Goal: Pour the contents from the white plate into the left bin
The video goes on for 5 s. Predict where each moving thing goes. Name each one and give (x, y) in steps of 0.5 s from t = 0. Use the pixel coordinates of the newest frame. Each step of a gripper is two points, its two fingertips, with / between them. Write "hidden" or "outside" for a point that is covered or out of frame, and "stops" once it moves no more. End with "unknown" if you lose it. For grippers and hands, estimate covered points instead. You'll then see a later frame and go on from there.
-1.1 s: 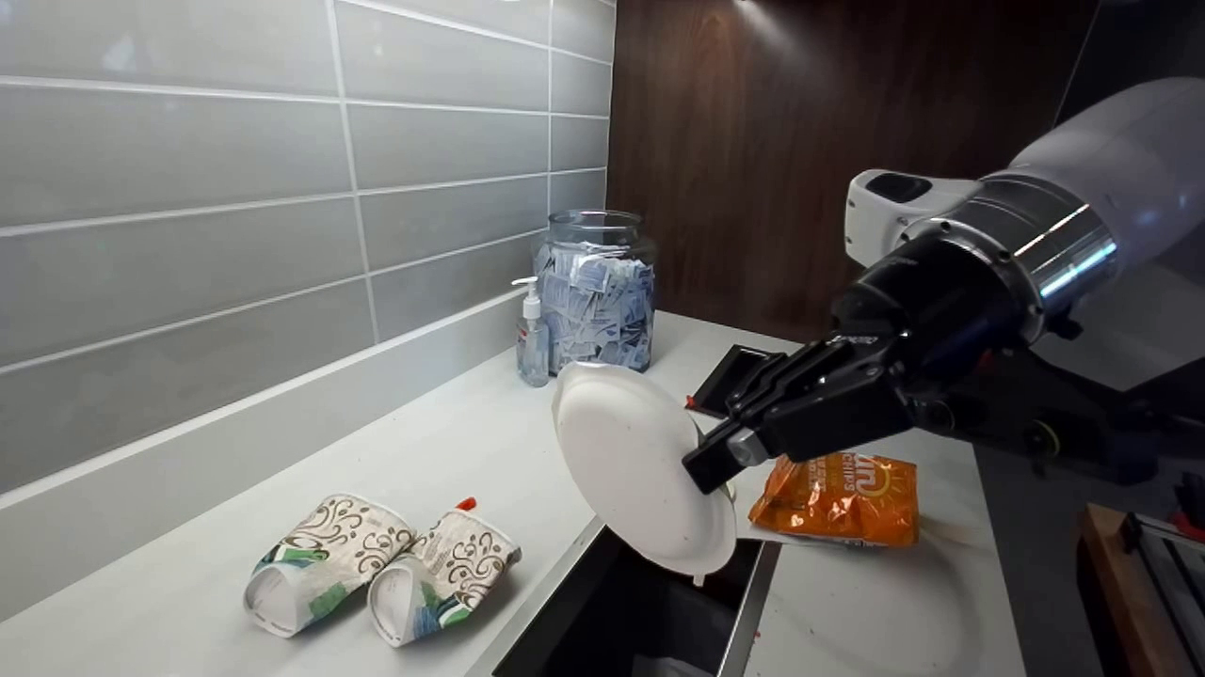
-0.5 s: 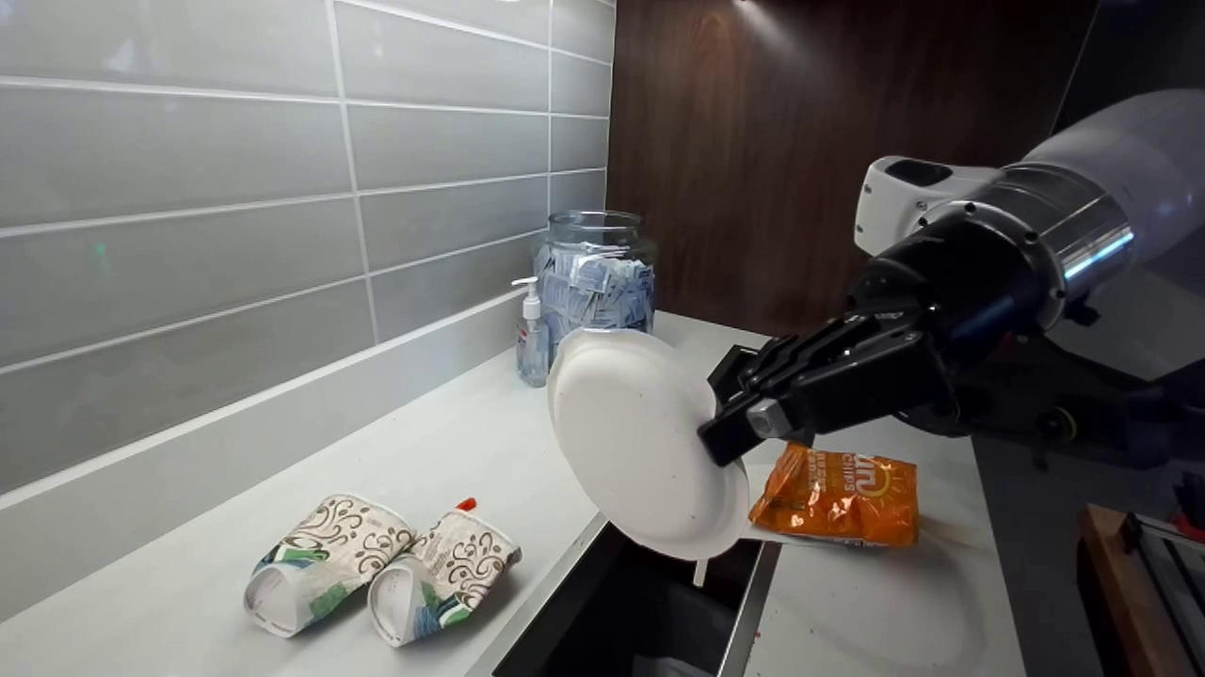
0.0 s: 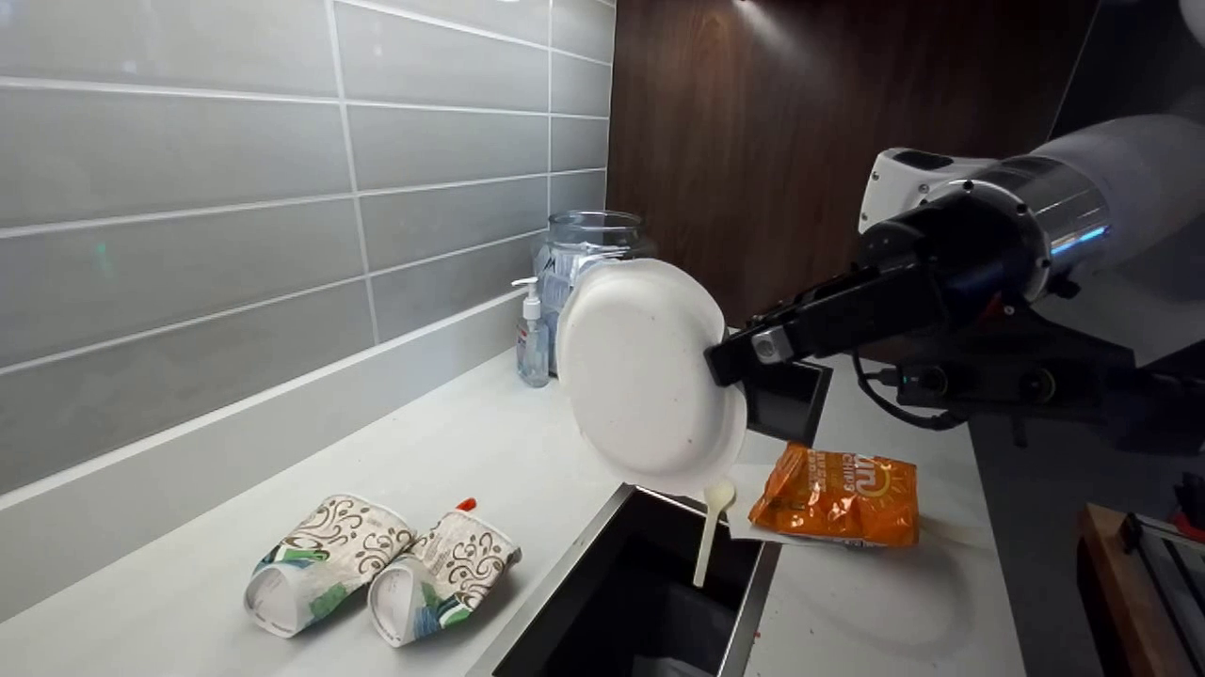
white paper plate: (651, 378) (652, 418) (653, 464) (668, 523) (700, 551) (735, 569) (778, 580) (820, 591) (855, 601) (874, 613) (884, 624)
gripper: (712, 375)/(714, 375) (711, 406)/(714, 407) (700, 473)/(702, 474) (702, 555)/(703, 559) (739, 602)/(740, 607) (777, 614)/(778, 620) (815, 616)/(816, 621) (836, 625)/(836, 629) (859, 626)/(859, 630) (877, 635)/(877, 639) (883, 646)/(883, 650)

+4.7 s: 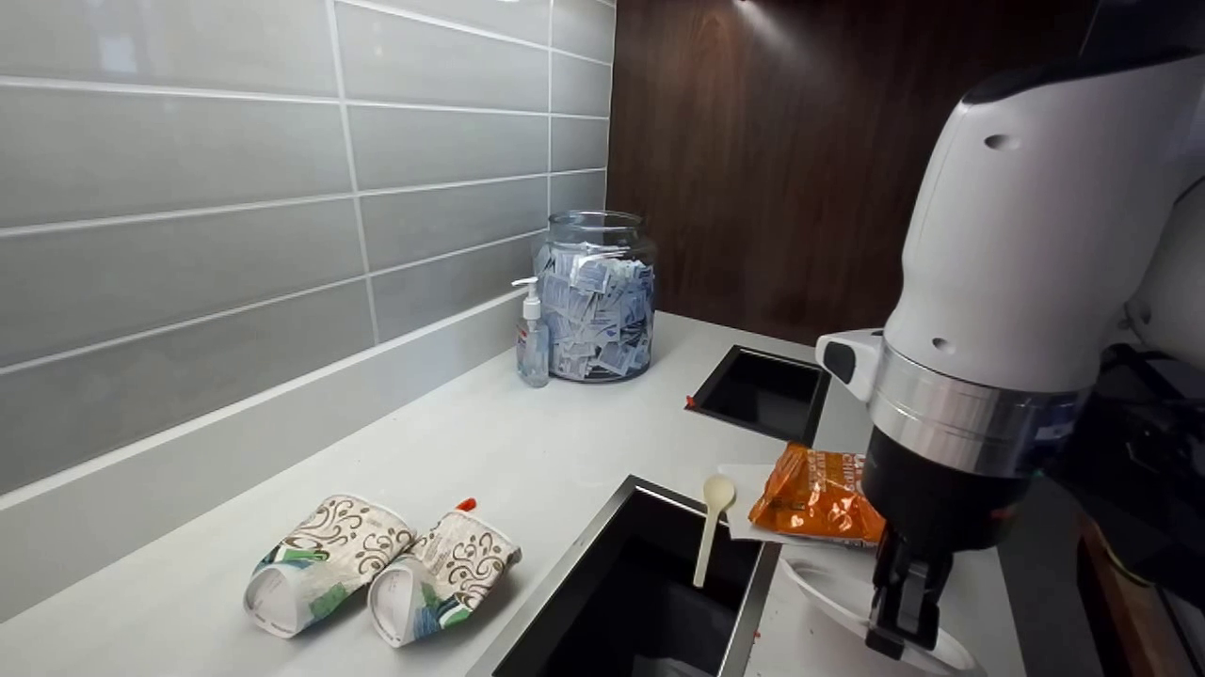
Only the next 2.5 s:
gripper: (880, 640)/(880, 644) (886, 650)/(885, 655) (884, 619)/outside (851, 576)/(842, 669) (828, 509)/(828, 595) (844, 434)/(842, 503)

